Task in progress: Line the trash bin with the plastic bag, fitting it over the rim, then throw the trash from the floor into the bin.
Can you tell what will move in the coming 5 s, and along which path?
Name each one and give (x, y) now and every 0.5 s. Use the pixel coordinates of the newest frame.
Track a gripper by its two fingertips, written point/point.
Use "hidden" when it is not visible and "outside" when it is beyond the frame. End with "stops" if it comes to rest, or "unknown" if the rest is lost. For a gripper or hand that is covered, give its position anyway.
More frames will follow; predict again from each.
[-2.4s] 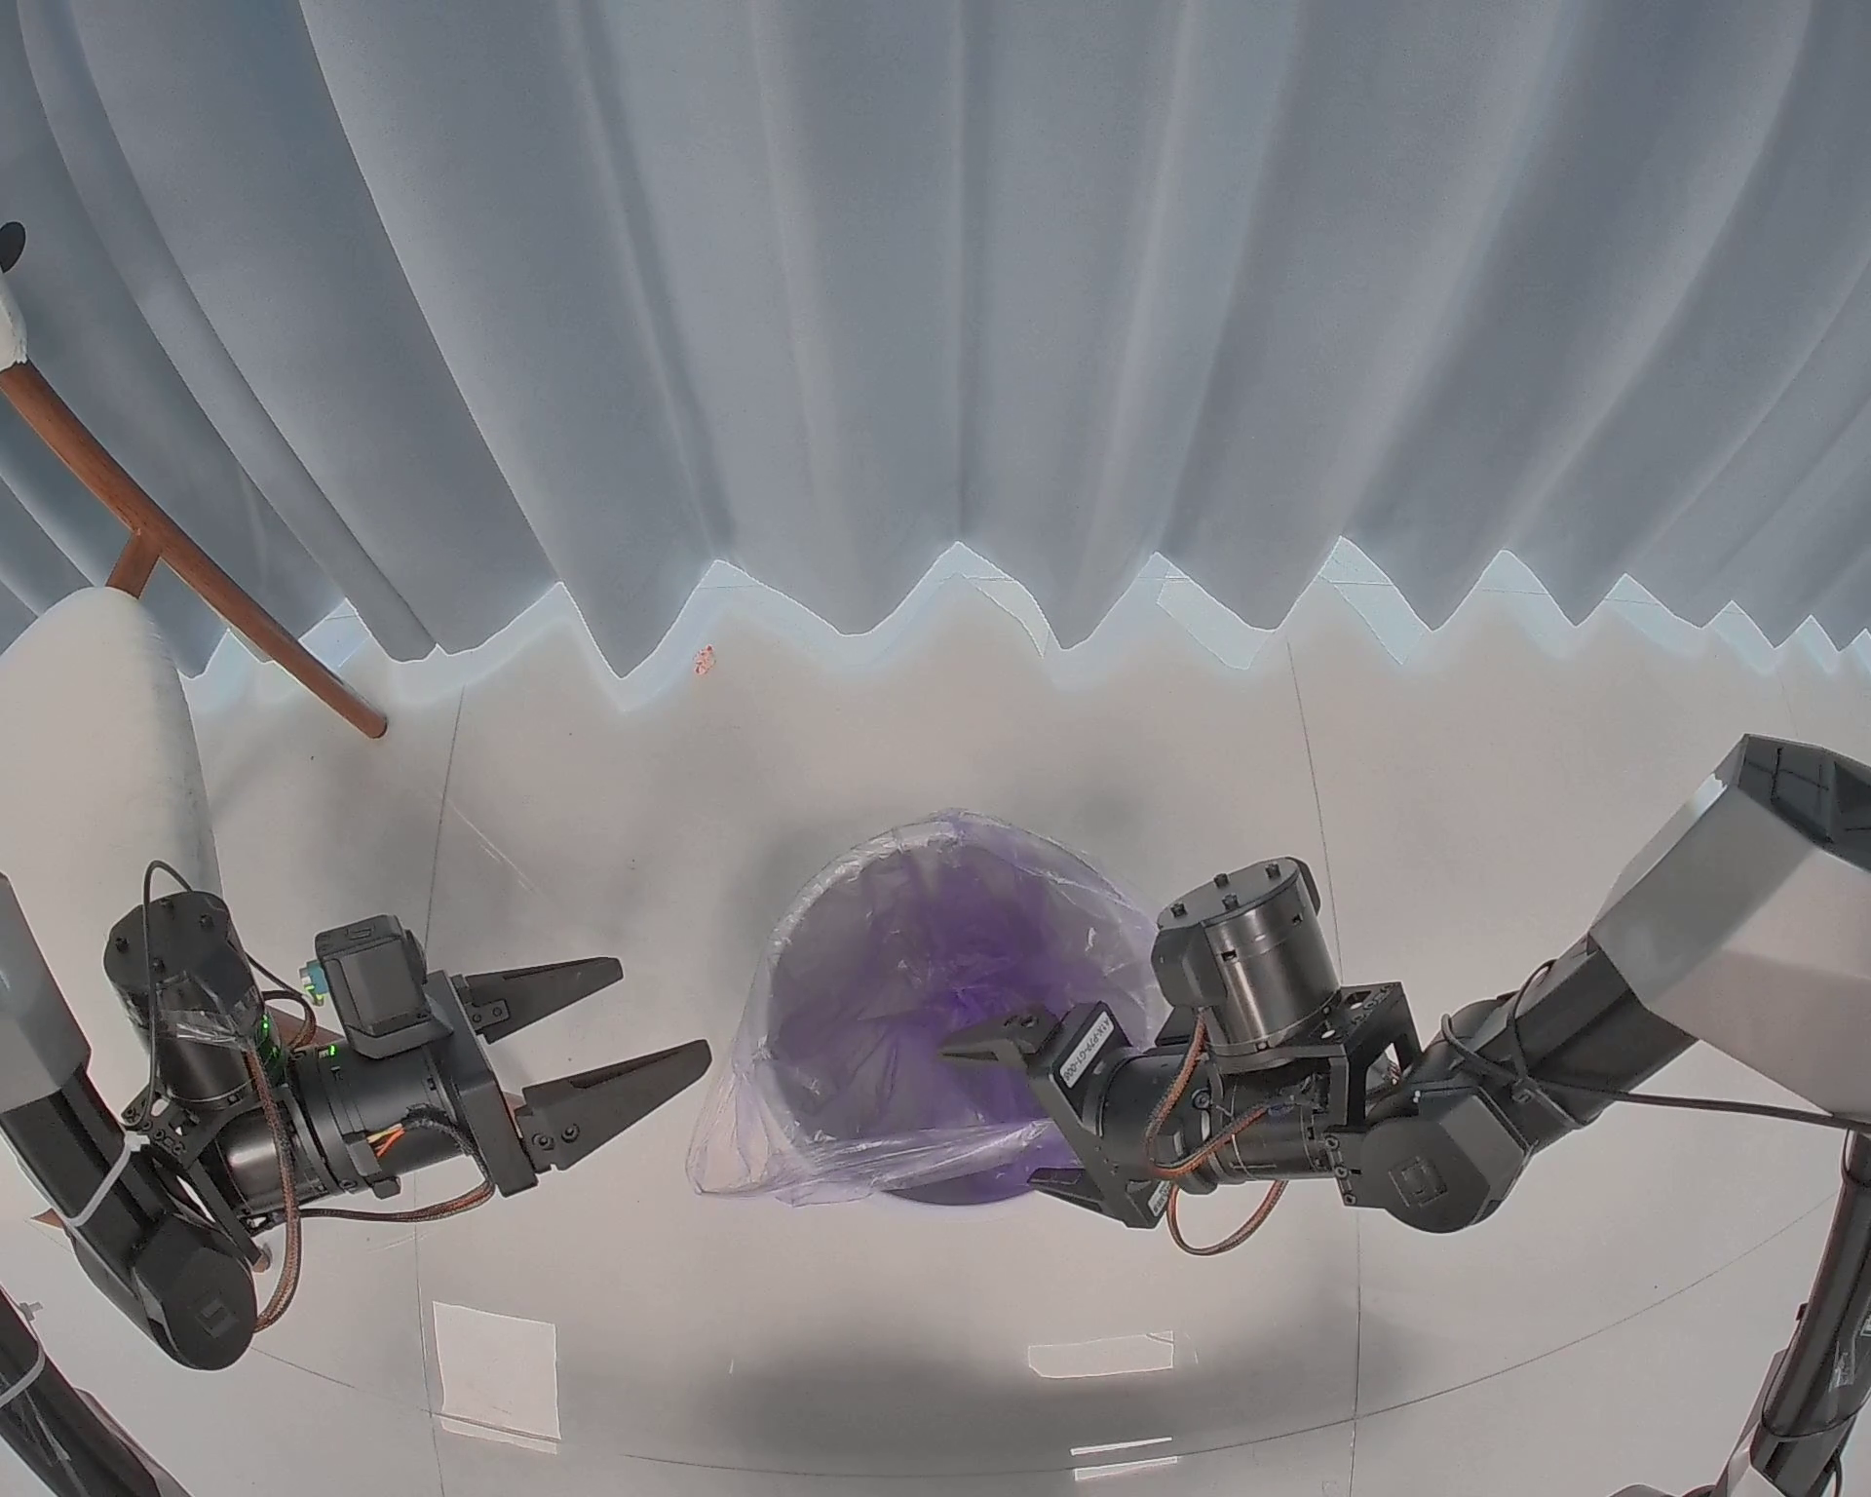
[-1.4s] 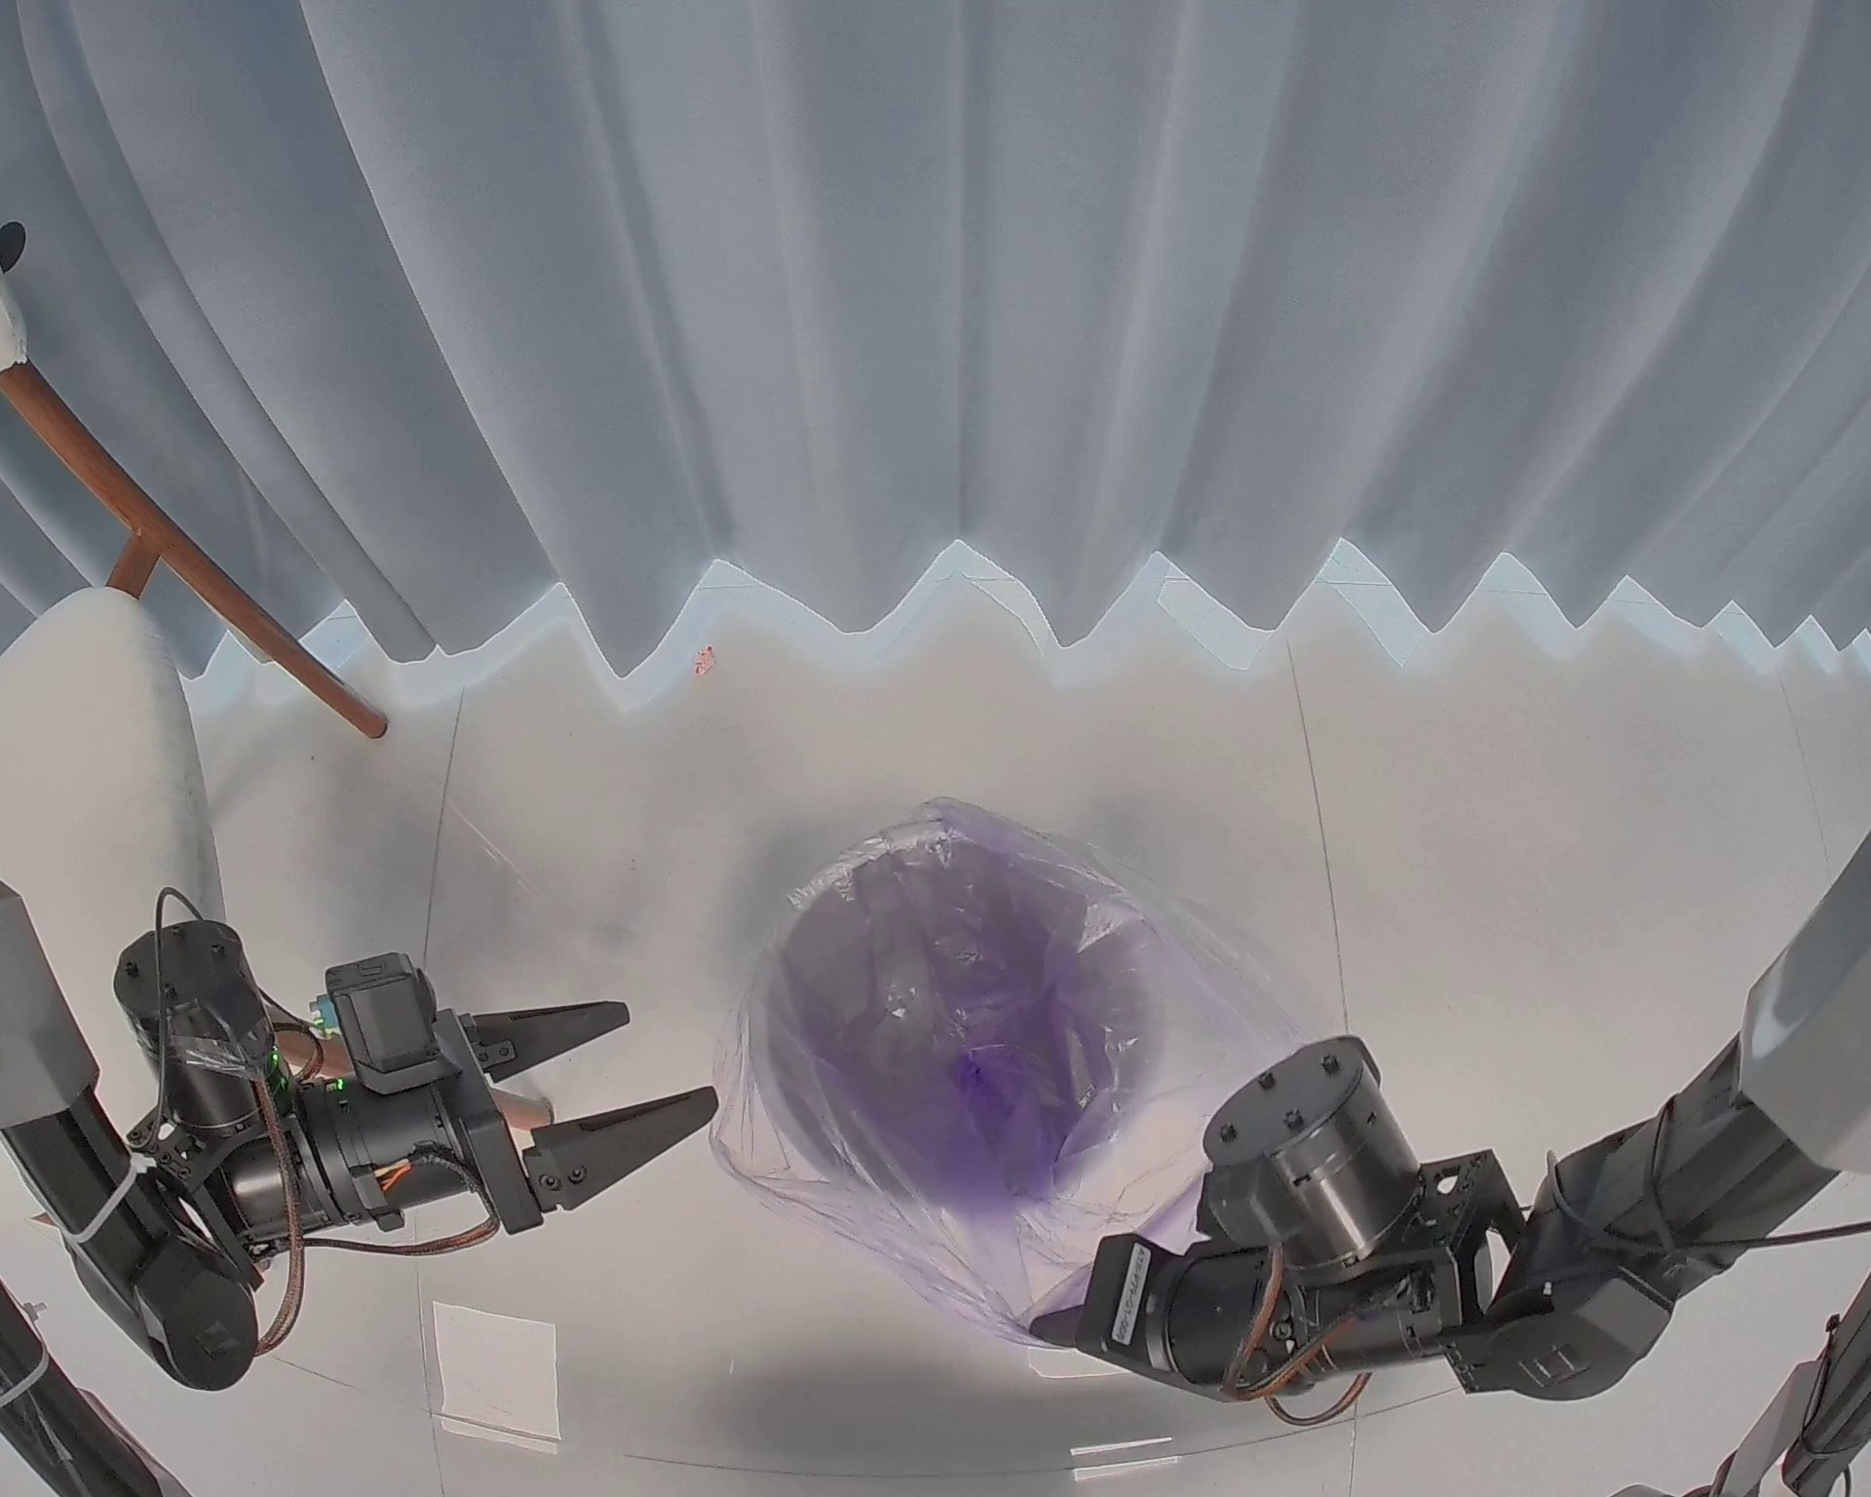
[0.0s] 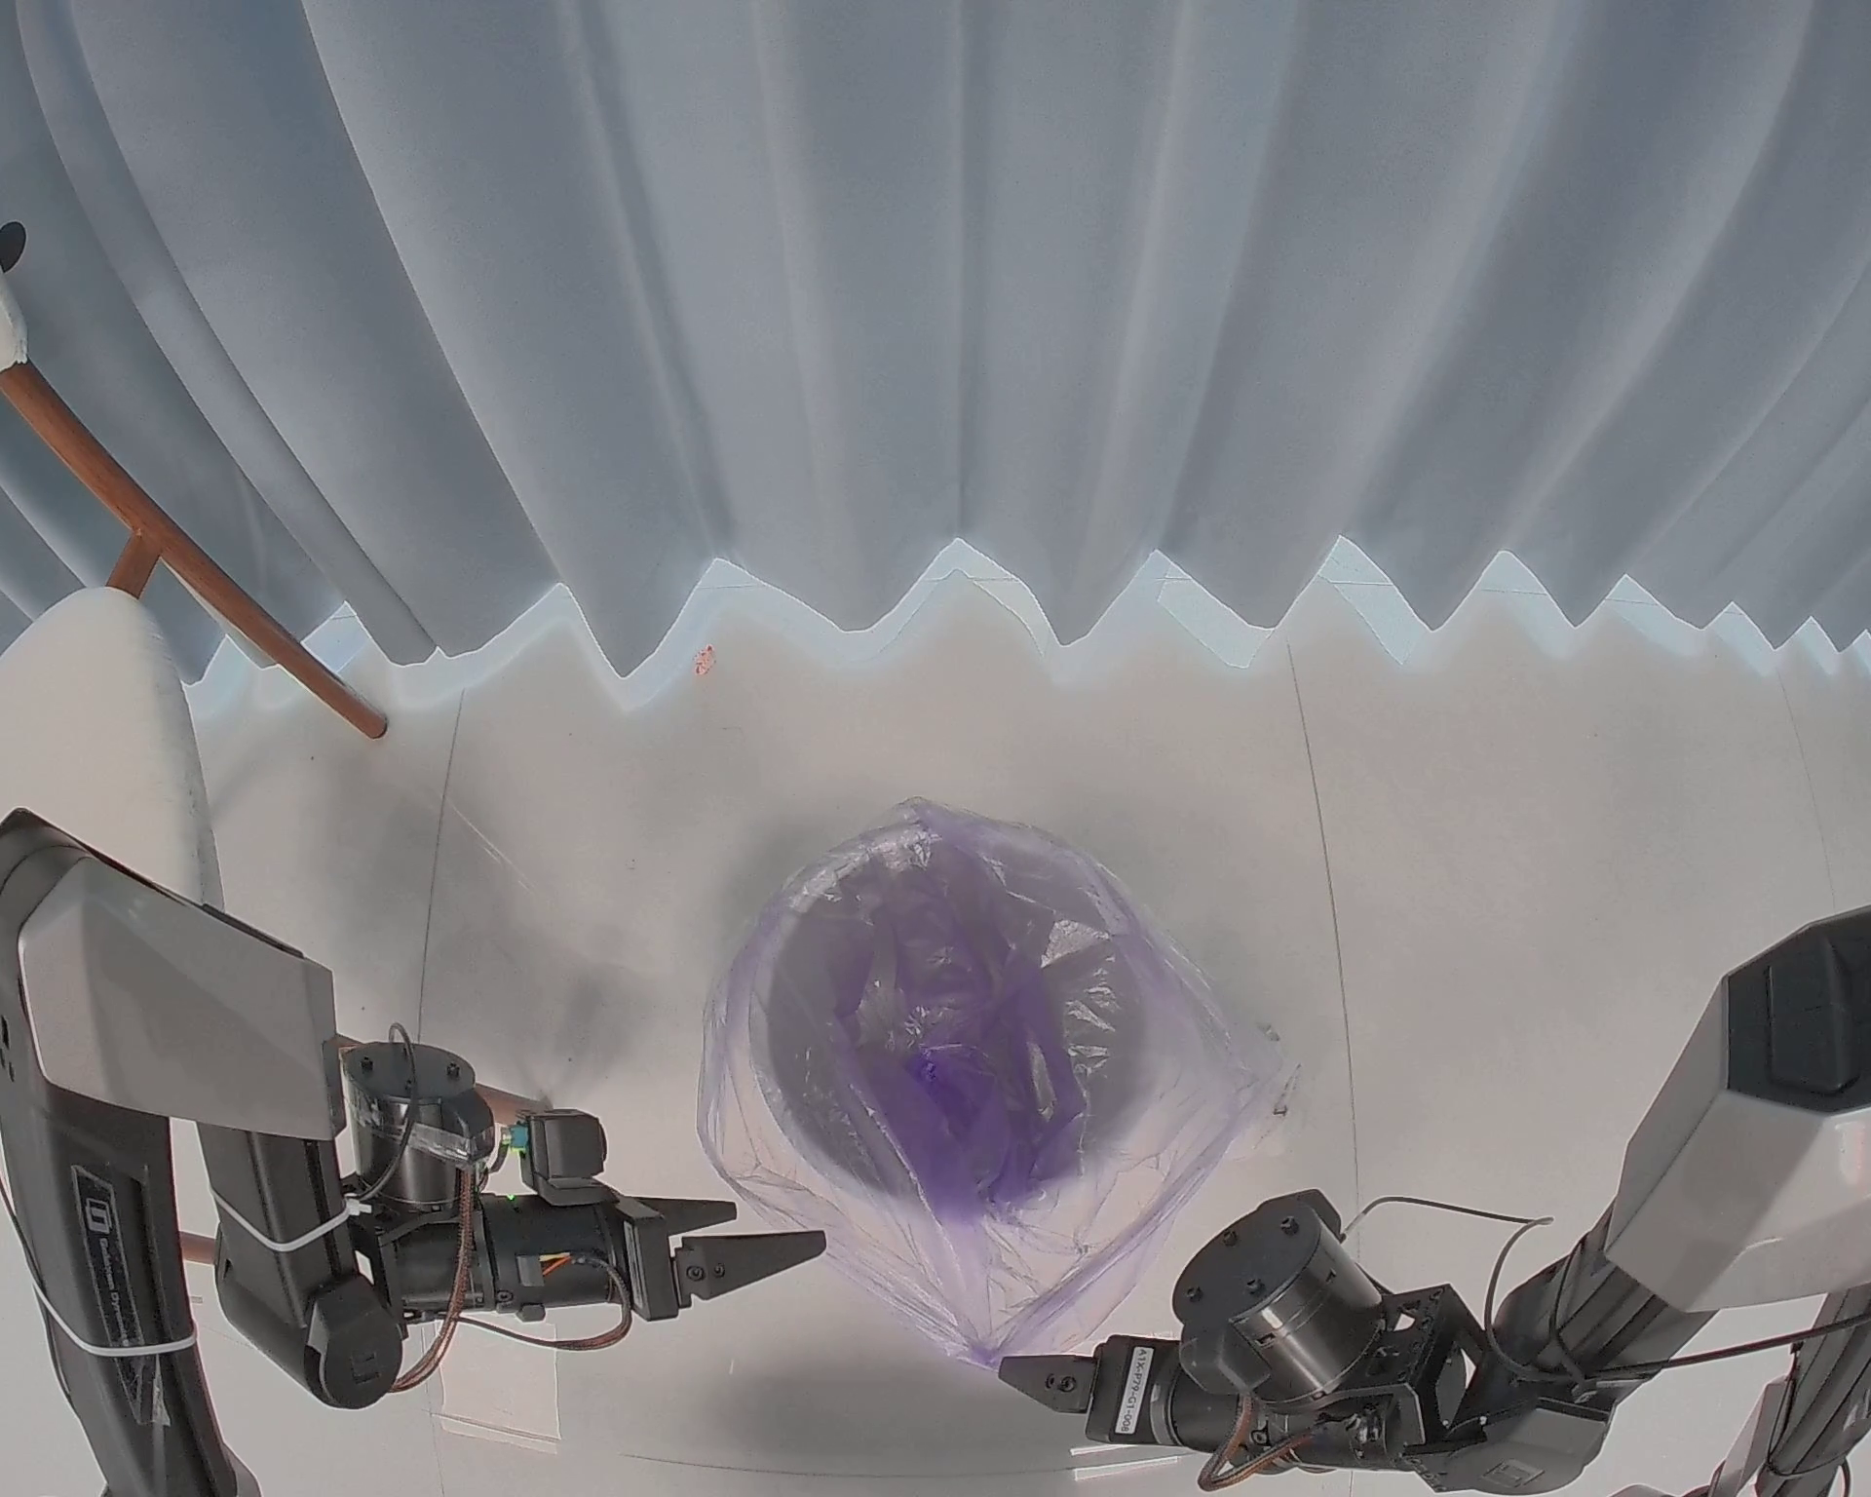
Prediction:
robot's left gripper: (732, 1210)/(815, 1244) (726, 1208)/(818, 1224) (716, 1221)/(807, 1234) (710, 1254)/(801, 1262) (681, 1198)/(783, 1194) (671, 1182)/(777, 1173) (644, 1170)/(753, 1158) (635, 1155)/(747, 1152) (585, 1099)/(706, 1103) (526, 966)/(658, 987) (525, 781)/(657, 811)
robot's right gripper: (1014, 1371)/(1160, 1383) (1048, 1278)/(1185, 1305) (1148, 1014)/(1258, 1075) (1180, 992)/(1278, 1058) (1210, 980)/(1297, 1048) (1196, 993)/(1284, 1052) (1205, 996)/(1292, 1052) (1214, 978)/(1297, 1031) (1245, 923)/(1310, 996) (1289, 818)/(1338, 914) (1268, 952)/(1347, 1055)

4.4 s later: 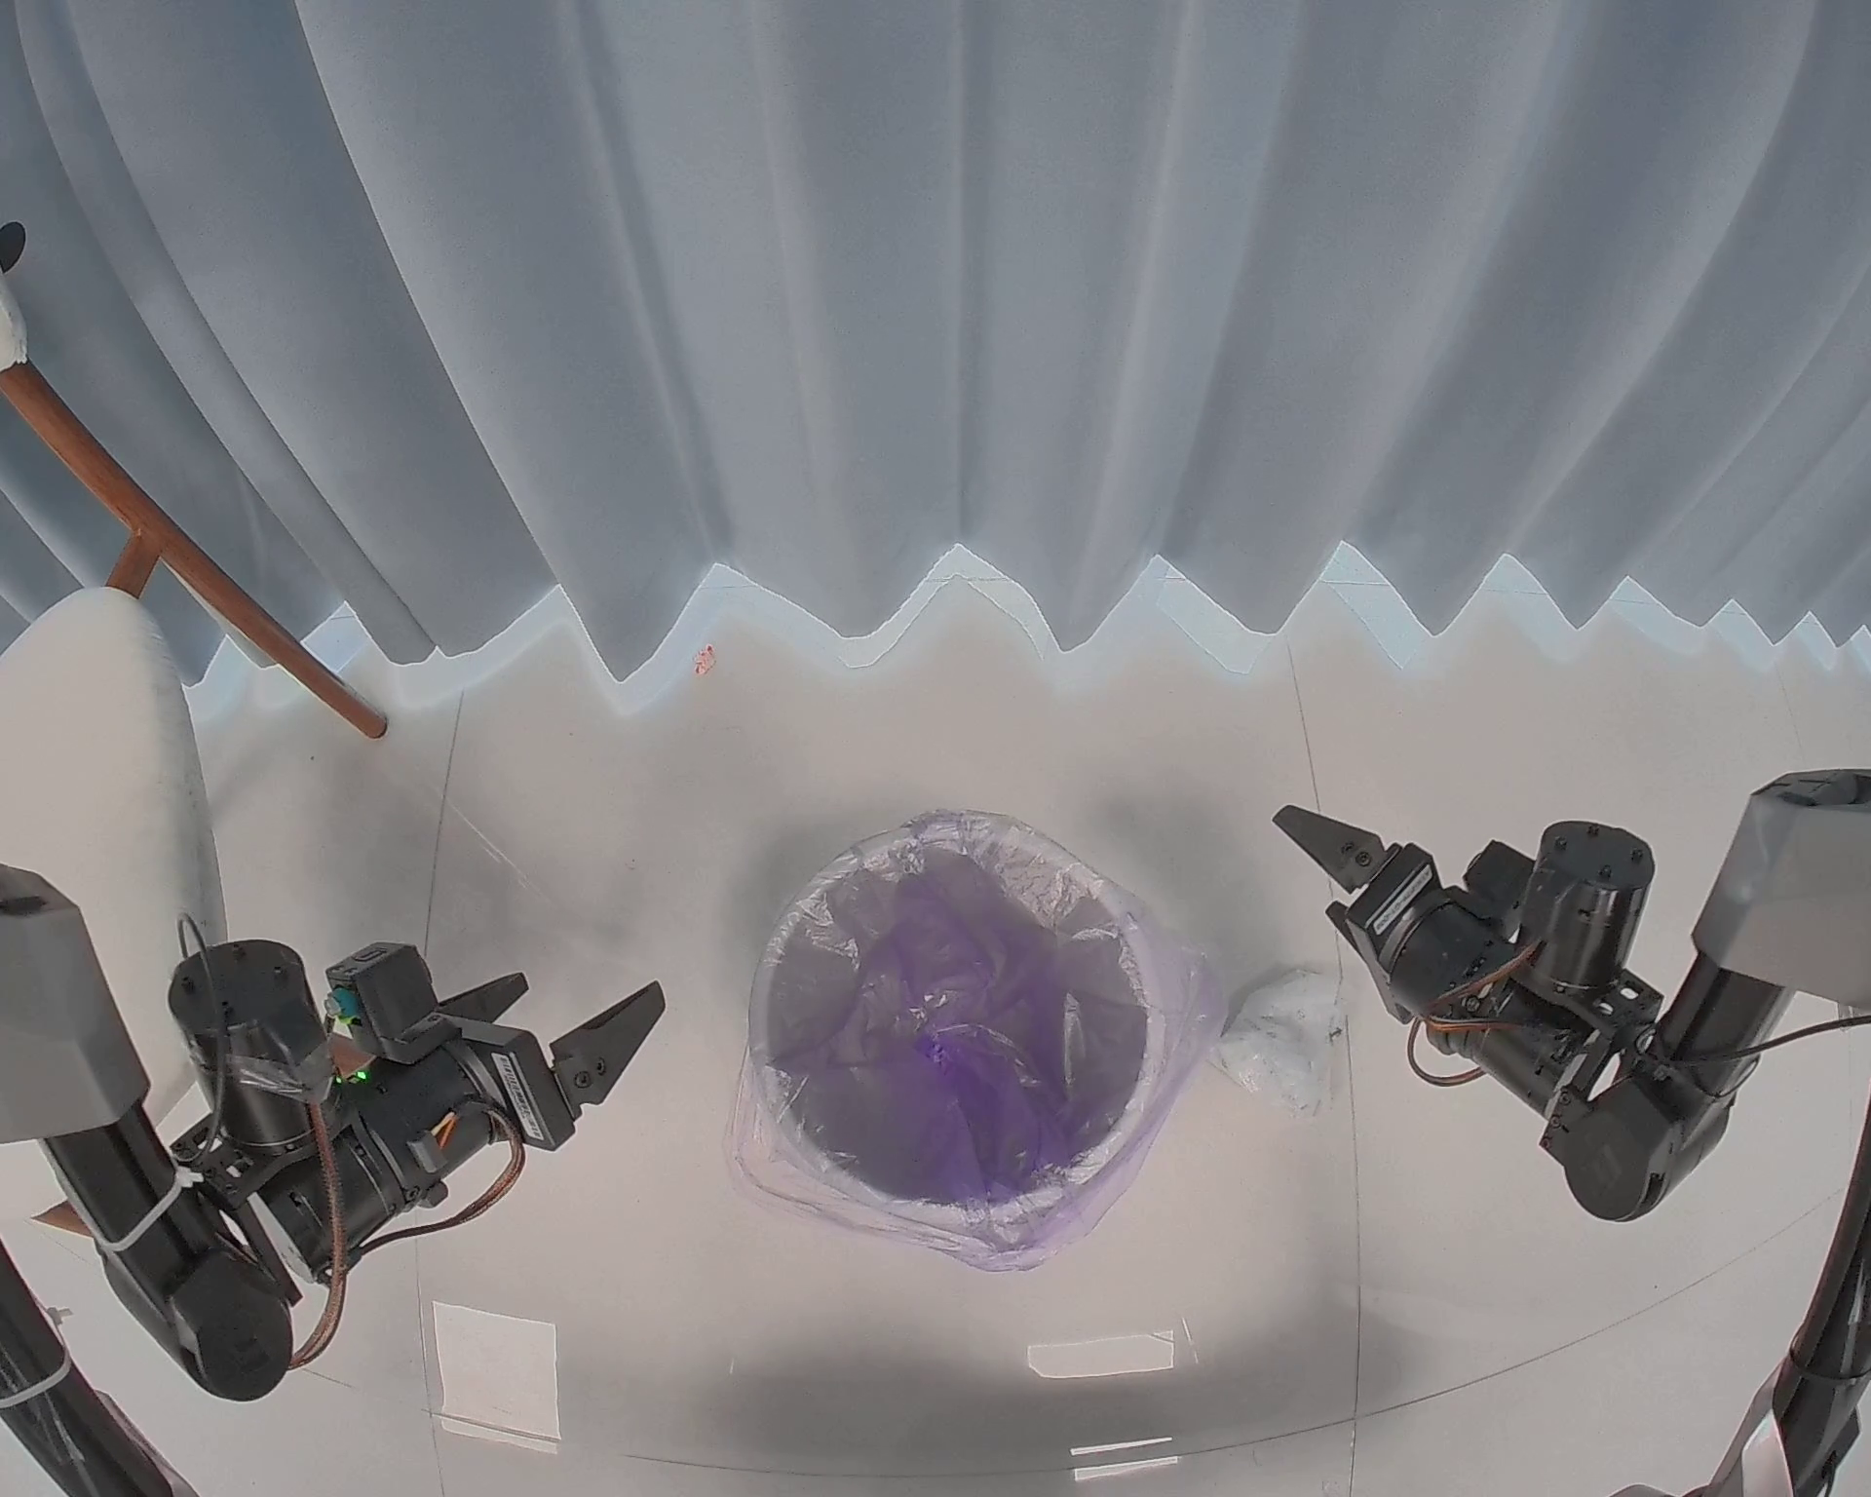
white round trash bin: (956, 1012) (956, 1012) (956, 1012) (956, 1012) (956, 1012) (956, 1012) (966, 1062) (975, 1112) (983, 1118) (989, 1094) (984, 1085)
purple plastic bag: (968, 1038) (968, 1038) (968, 1038) (968, 1038) (968, 1038) (968, 1038) (975, 1085) (982, 1133) (990, 1133) (999, 1101) (996, 1090)
robot's left gripper: (524, 984)/(653, 998) (531, 816)/(666, 850) (505, 700)/(582, 730) (414, 578)/(458, 568) (402, 591)/(456, 595) (400, 599)/(456, 602) (380, 594)/(436, 592) (381, 596)/(438, 595) (412, 662)/(480, 669) (457, 744)/(541, 759) (471, 768)/(560, 779)
robot's right gripper: (1285, 822)/(1334, 915) (1267, 918)/(1337, 1021) (1257, 935)/(1373, 1029) (1095, 1034)/(1237, 1115) (1057, 1086)/(1199, 1153) (1008, 1108)/(1144, 1174) (1009, 1135)/(1114, 1186) (1102, 1137)/(1120, 1142) (1178, 1085)/(1194, 1083) (1162, 1037)/(1177, 1031) (1079, 1038)/(1200, 1014)

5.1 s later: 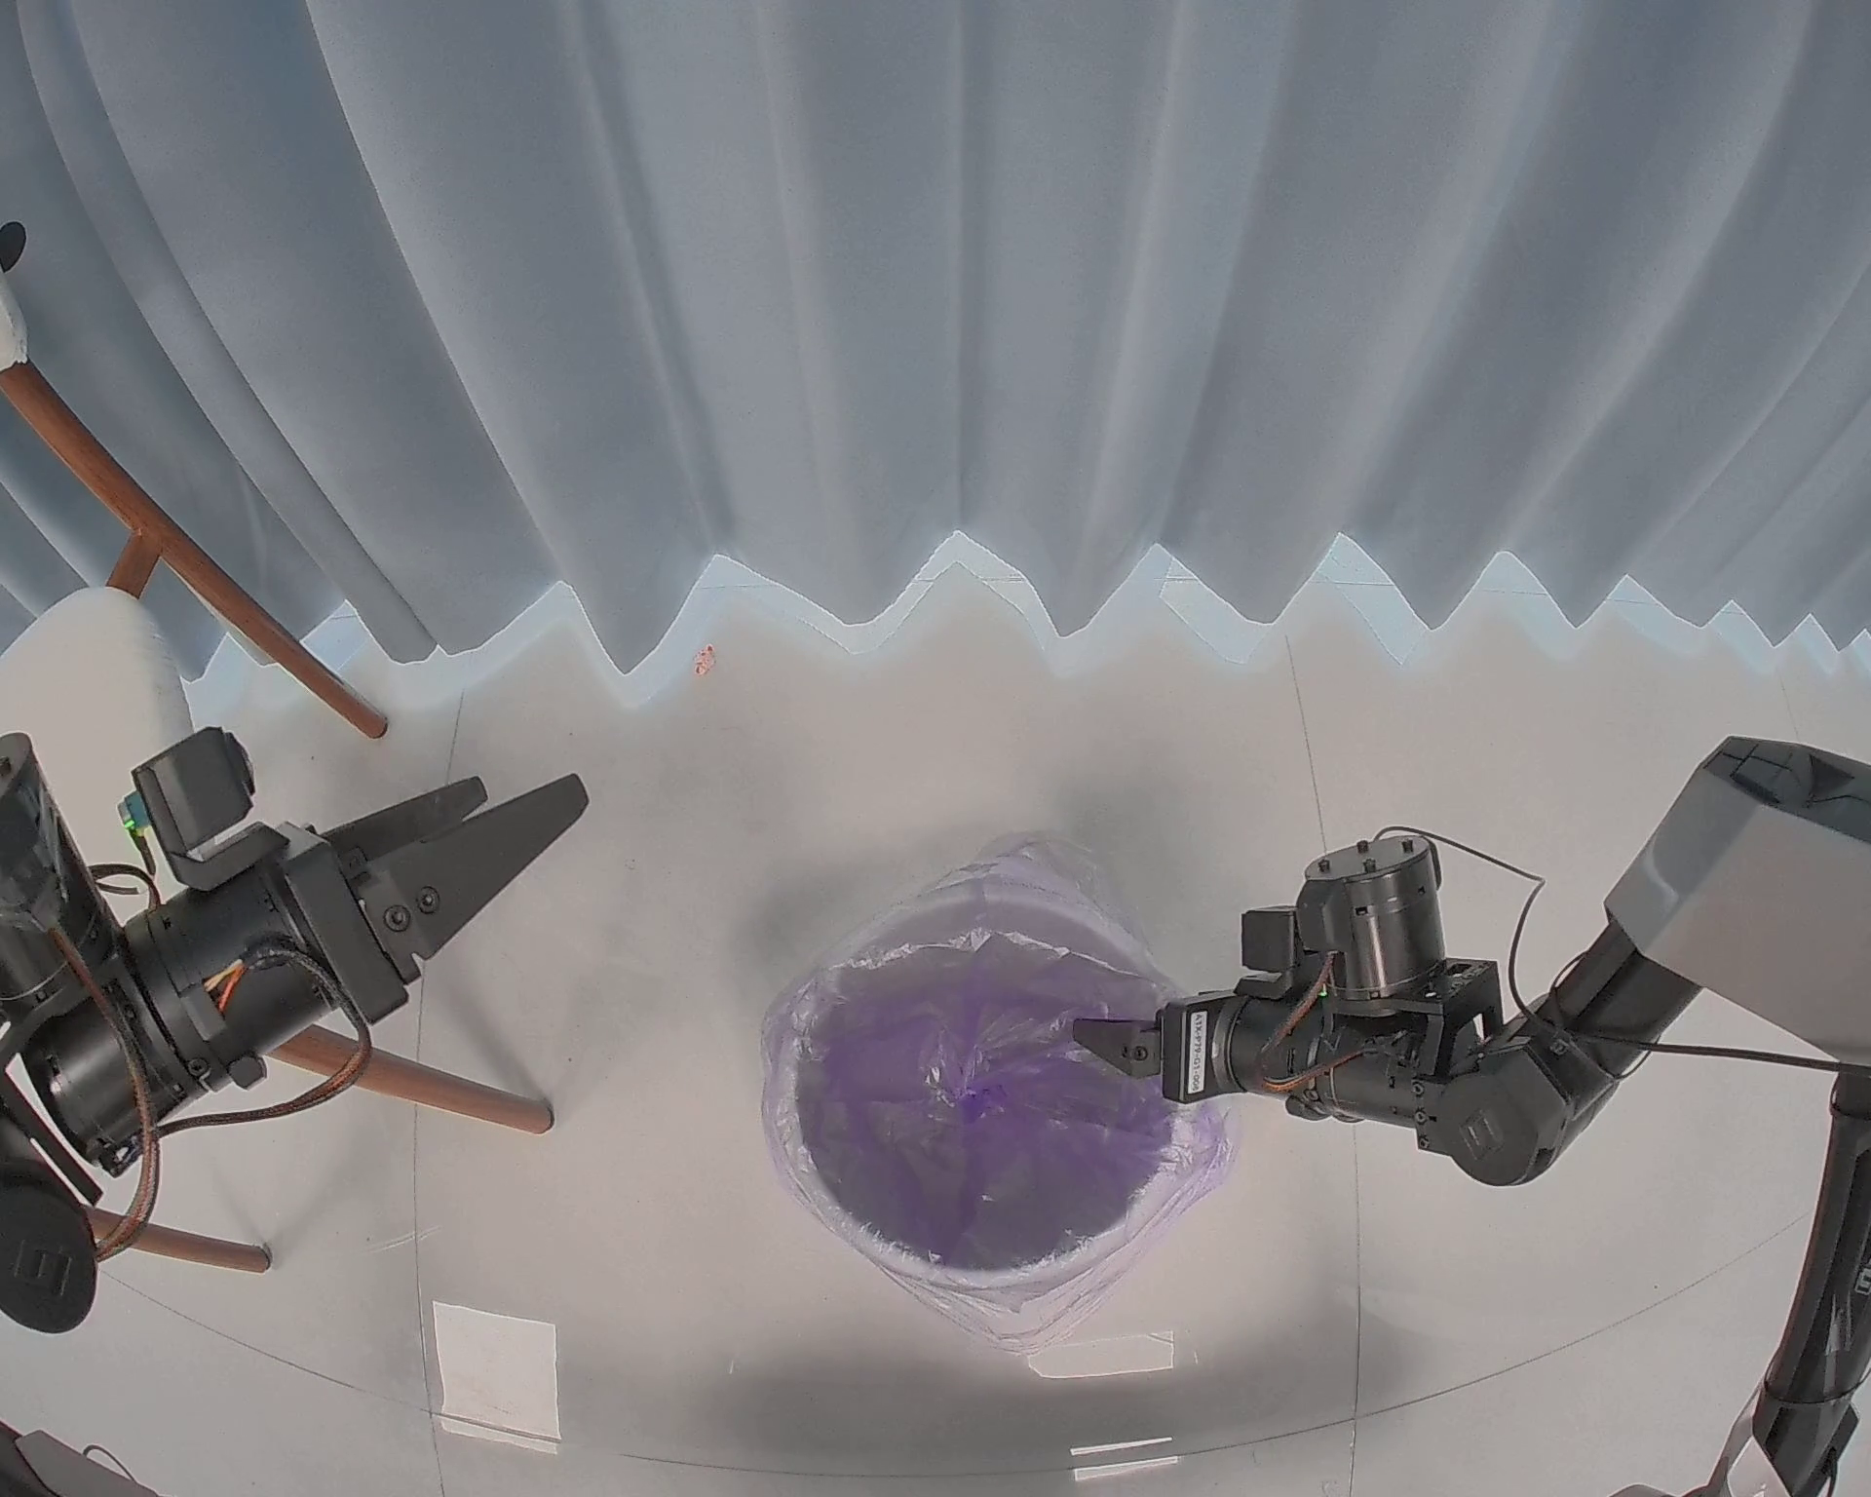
robot's left gripper: (477, 788)/(570, 794) (553, 959)/(649, 949) (612, 1056)/(695, 1052) (669, 1141)/(752, 1135) (693, 1112)/(776, 1095) (716, 1118)/(802, 1100) (716, 1125)/(810, 1108) (699, 1128)/(803, 1120) (658, 1118)/(775, 1129) (637, 1136)/(755, 1149) (623, 1049)/(742, 1049)
robot's right gripper: (1086, 1030)/(1207, 1007) (1191, 928)/(1286, 956) (1389, 826)/(1407, 891) (1406, 837)/(1426, 905) (1406, 839)/(1426, 907) (1403, 843)/(1424, 911) (1399, 848)/(1421, 916) (1390, 861)/(1415, 928) (1387, 867)/(1413, 932) stops

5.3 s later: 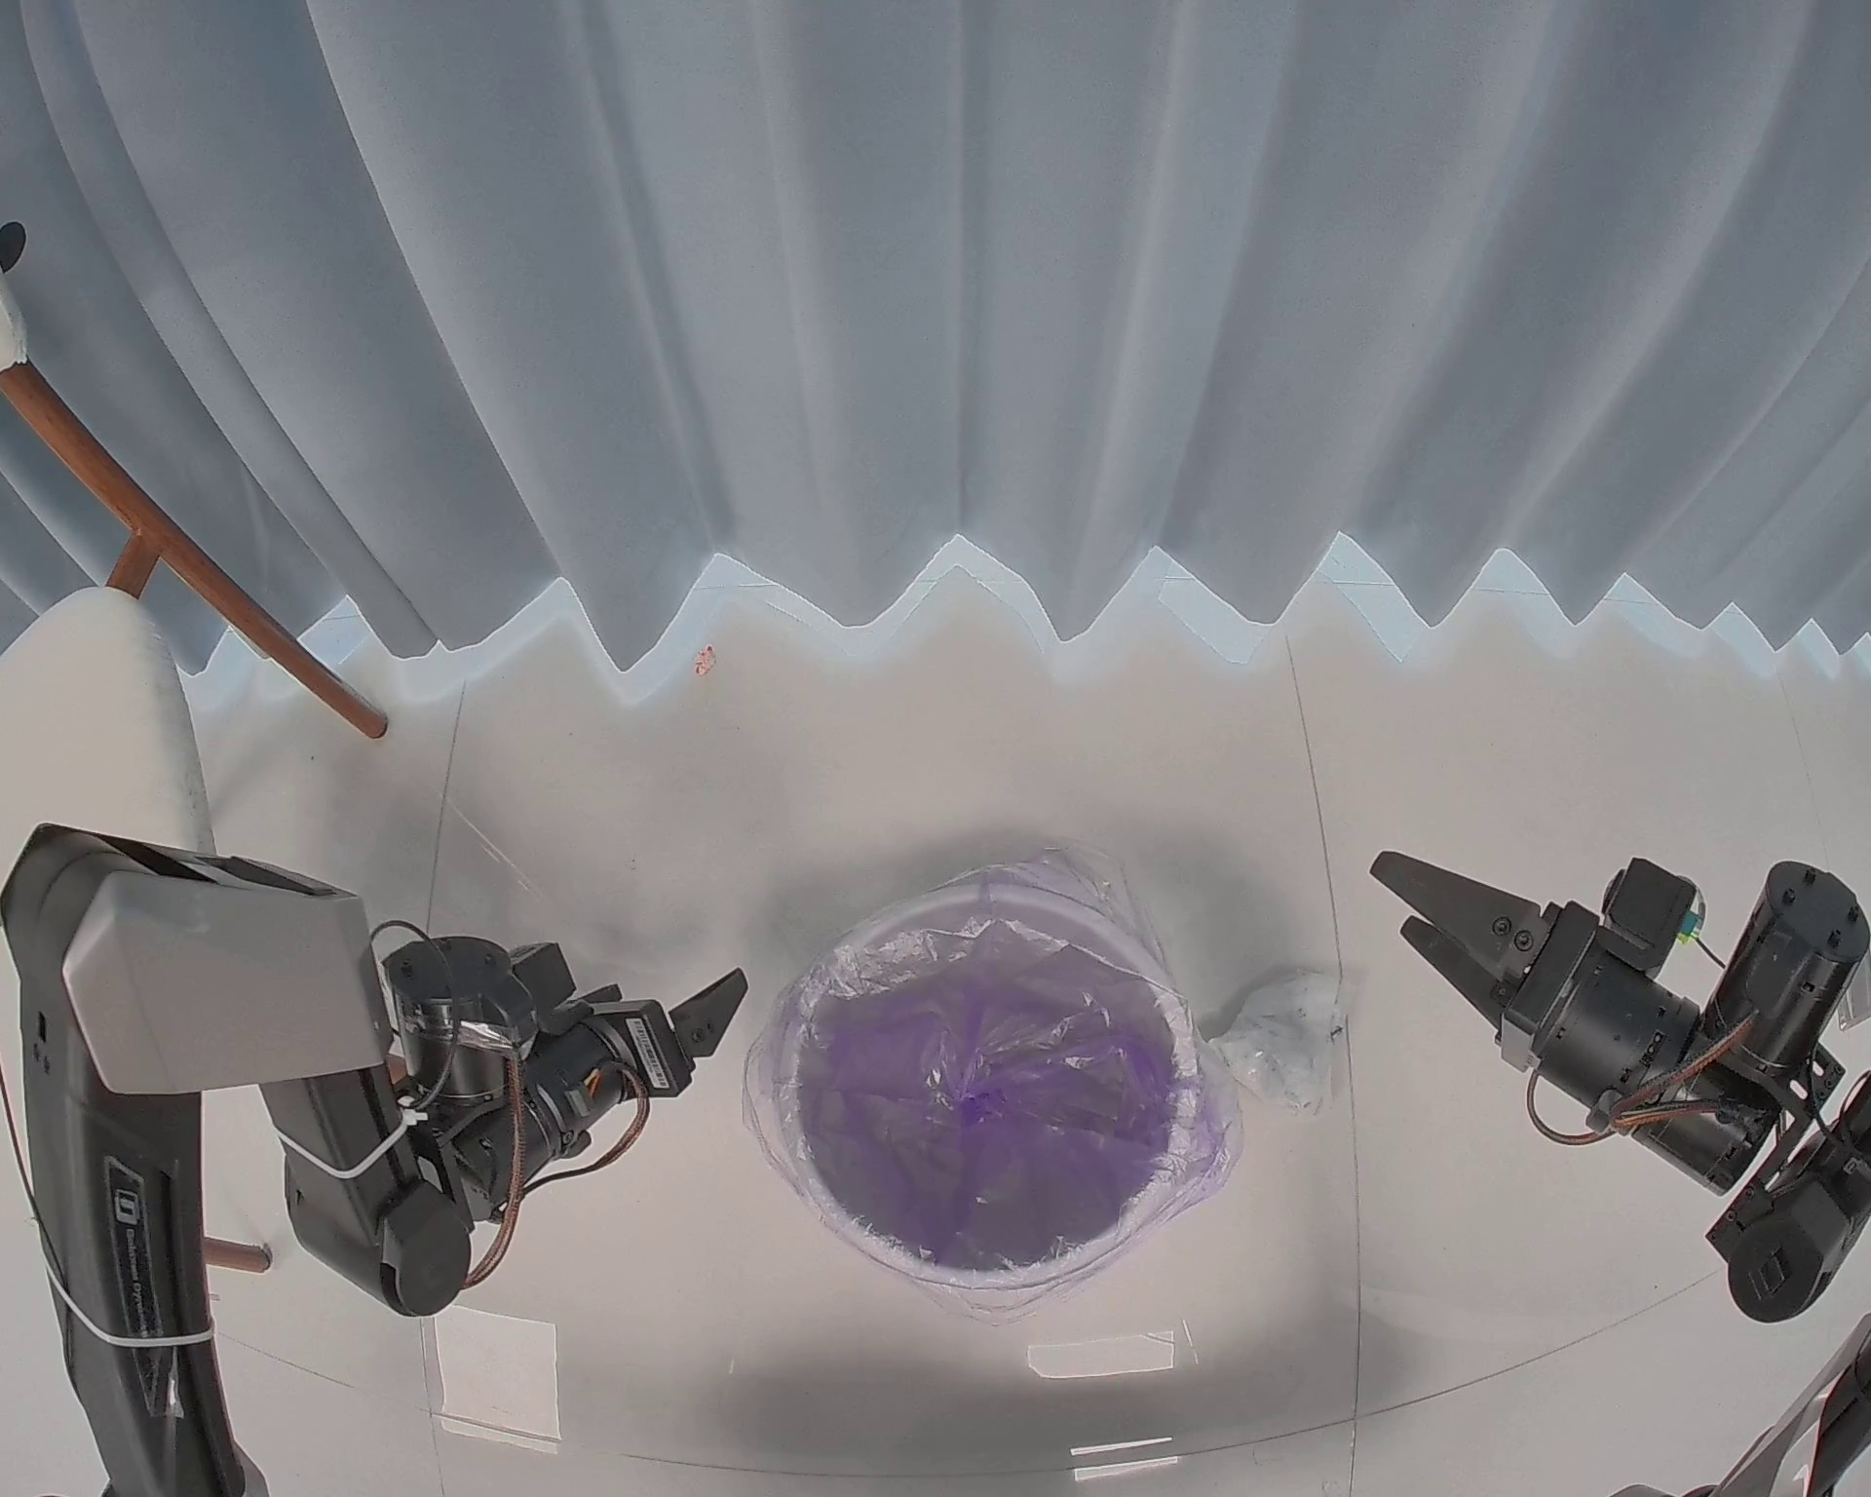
robot's left gripper: (618, 992)/(736, 981) (681, 948)/(811, 932) (674, 1018)/(802, 964) (711, 1092)/(833, 998) (793, 1119)/(929, 1026) (826, 1141)/(959, 1053) (832, 1128)/(962, 1039) (777, 1206)/(919, 1123) (768, 1255)/(903, 1180) (817, 1246)/(940, 1172) (824, 1245)/(922, 1189)
robot's right gripper: (1385, 874)/(1412, 937) (1402, 858)/(1424, 918) (1436, 828)/(1443, 891) (1492, 763)/(1476, 838) (1544, 713)/(1515, 798) (1604, 653)/(1556, 743) stops

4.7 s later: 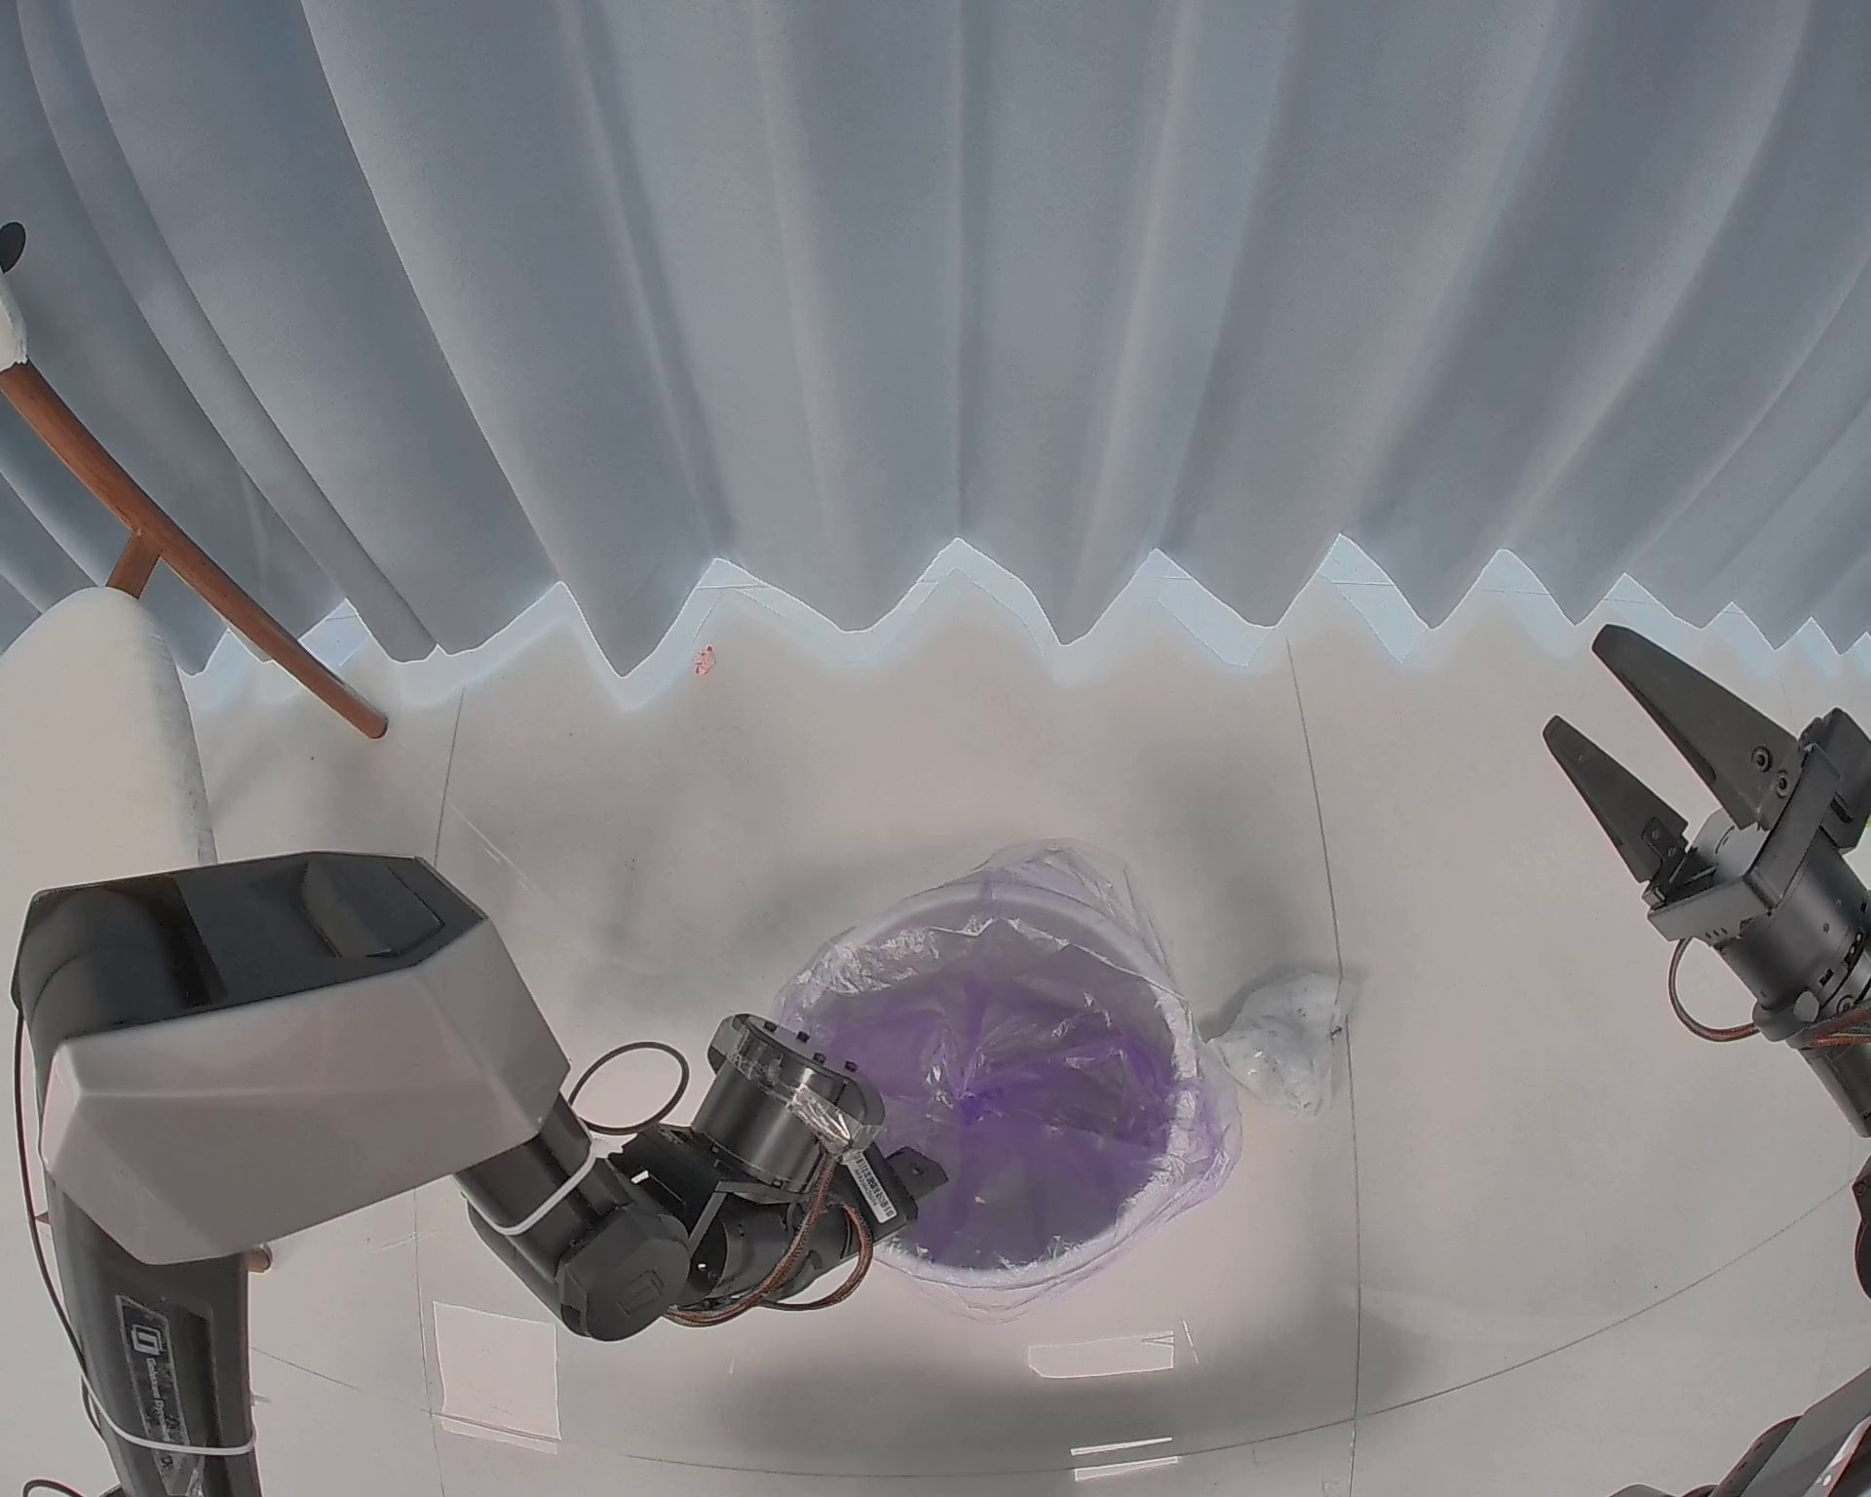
white round trash bin: (982, 1085) (988, 1105) (979, 1152) (906, 1150) (833, 1147) (791, 1134) (766, 1120) (766, 1120) (766, 1120) (720, 1069) (663, 1006)
purple plastic bag: (991, 1082) (997, 1099) (991, 1155) (922, 1153) (852, 1150) (812, 1139) (784, 1123) (784, 1123) (784, 1123) (738, 1075) (680, 1015)
robot's left gripper: (813, 1249)/(937, 1177) (862, 1225)/(878, 1216) (803, 1209)/(820, 1205) (670, 1138)/(688, 1141) (606, 1073)/(623, 1081) (598, 1043)/(687, 1090) (563, 921)/(696, 978) (516, 786)/(664, 834) (438, 1007)/(506, 971) (450, 1260)/(487, 1248) (471, 1308)/(512, 1262)
robot's right gripper: (1607, 652)/(1555, 743) (1612, 647)/(1559, 737) (1614, 649)/(1558, 738) (1616, 653)/(1559, 740) (1621, 659)/(1560, 744) (1624, 659)/(1562, 744) (1622, 668)/(1560, 752) (1610, 711)/(1546, 786) (1457, 926)/(1436, 972) (1275, 1117)/(1303, 1155) (1122, 1229)/(1200, 1236)

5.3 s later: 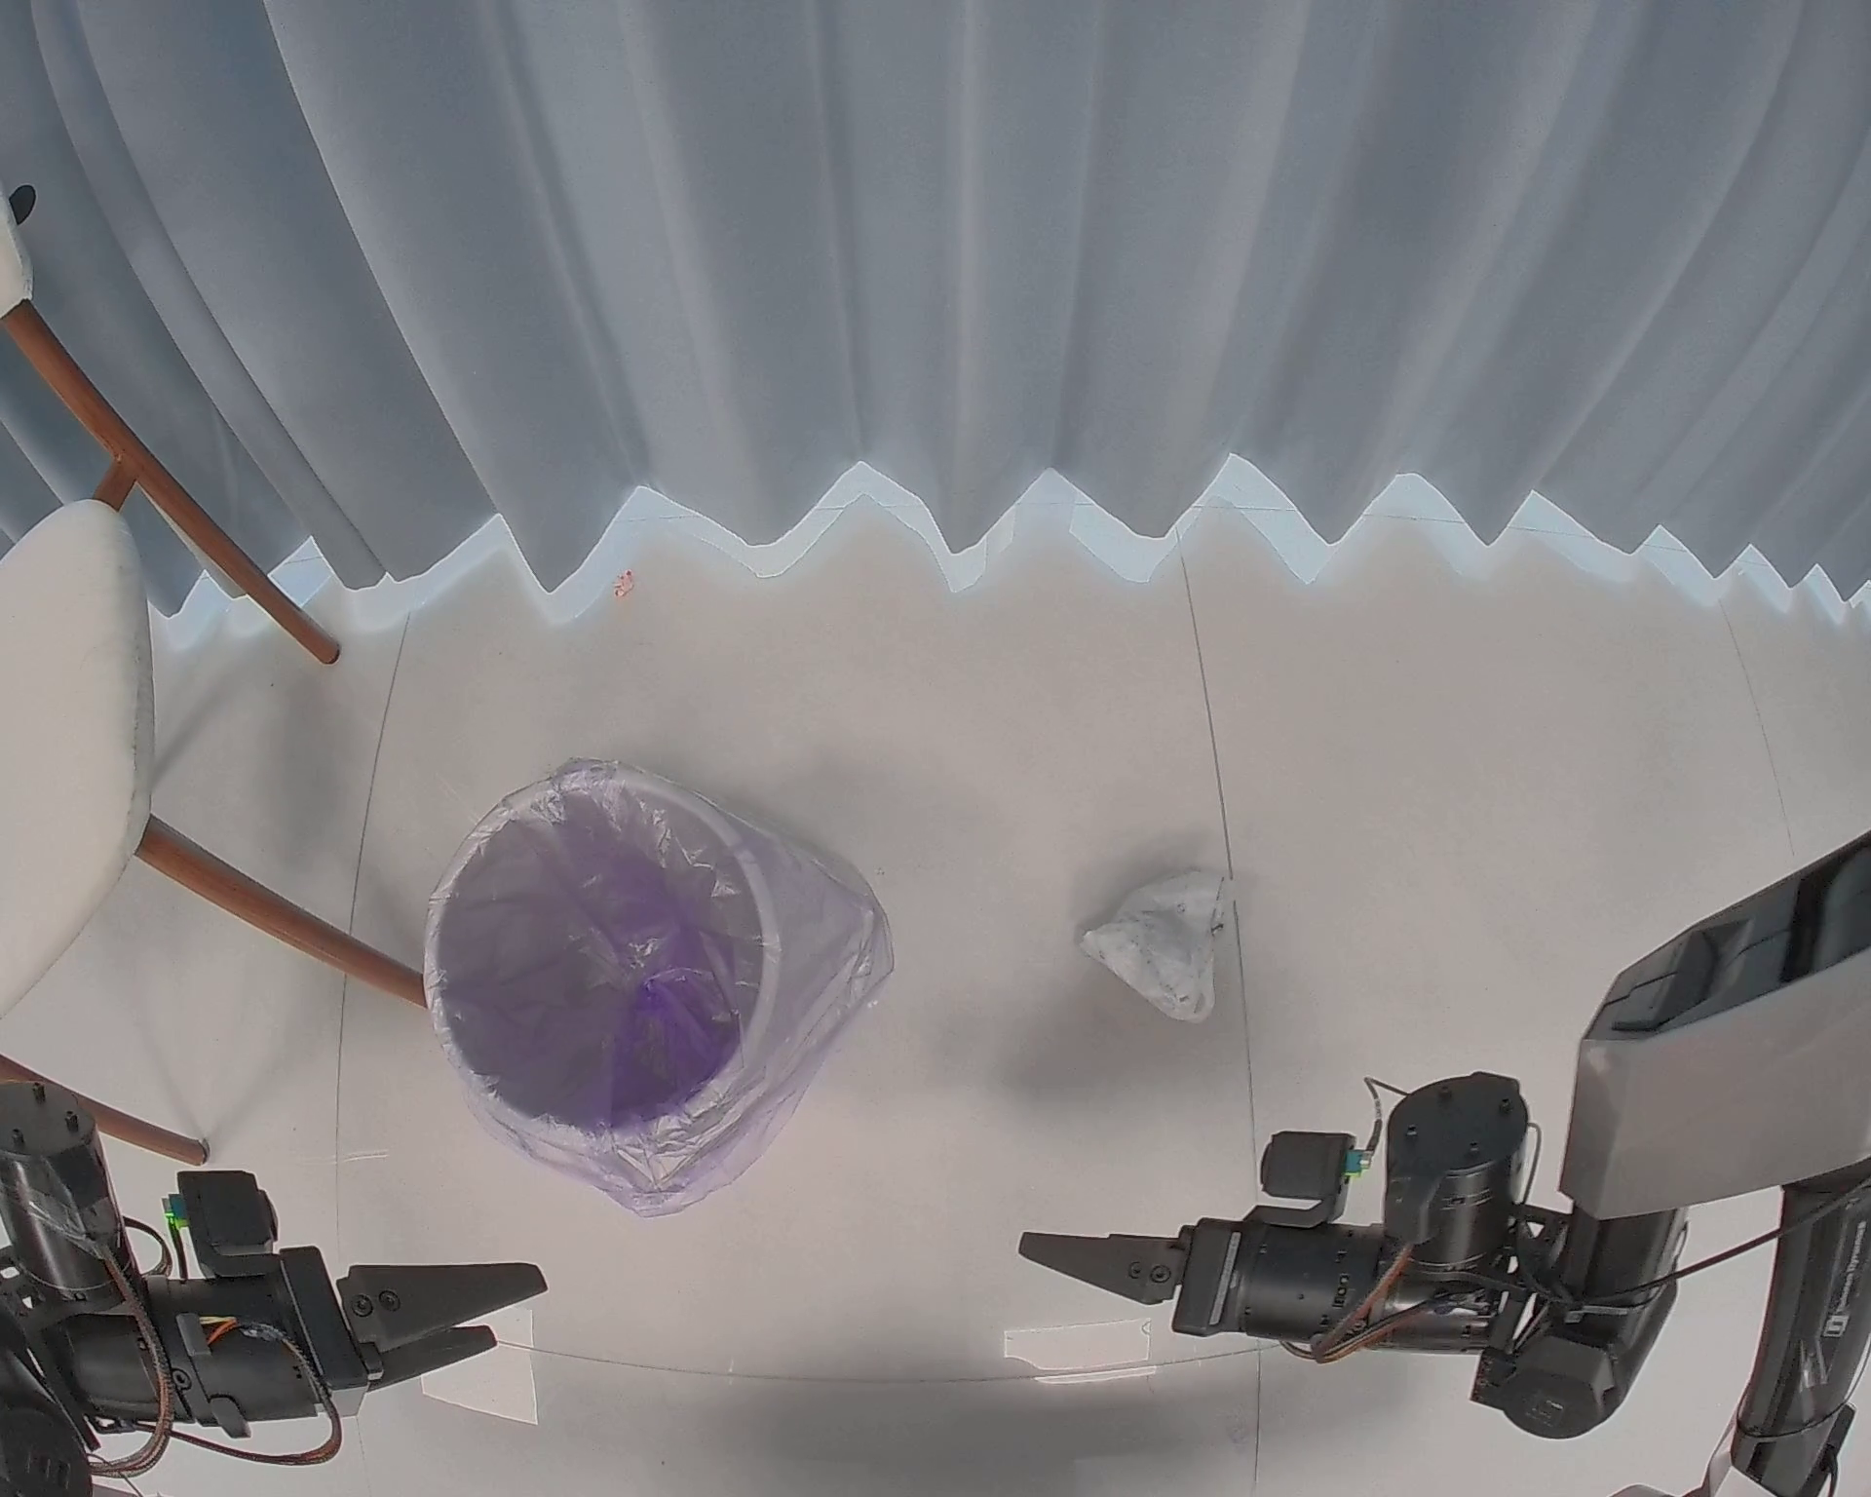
white round trash bin: (628, 968) (664, 889) (772, 810) stops
purple plastic bag: (646, 979) (684, 903) (789, 830) (789, 822) stops
robot's left gripper: (491, 1330)/(534, 1281) (524, 1336)/(579, 1278) (528, 1341)/(588, 1287) (530, 1345)/(590, 1292) (534, 1354)/(598, 1303) (543, 1365)/(610, 1315) (546, 1369)/(615, 1320) (548, 1375)/(620, 1328) (550, 1385)/(631, 1345) (544, 1415)/(633, 1384) (542, 1418)/(633, 1389)
robot's right gripper: (1037, 1251)/(1122, 1251) (957, 1185)/(1052, 1192) (998, 1095)/(1085, 1119) (964, 1035)/(1049, 1071) (913, 944)/(996, 991) (903, 933)/(987, 984) (965, 955)/(1059, 997) (1008, 928)/(1104, 966) (1014, 939)/(1104, 998) (1096, 970)/(1171, 1035) (1243, 1041)/(1297, 1098)

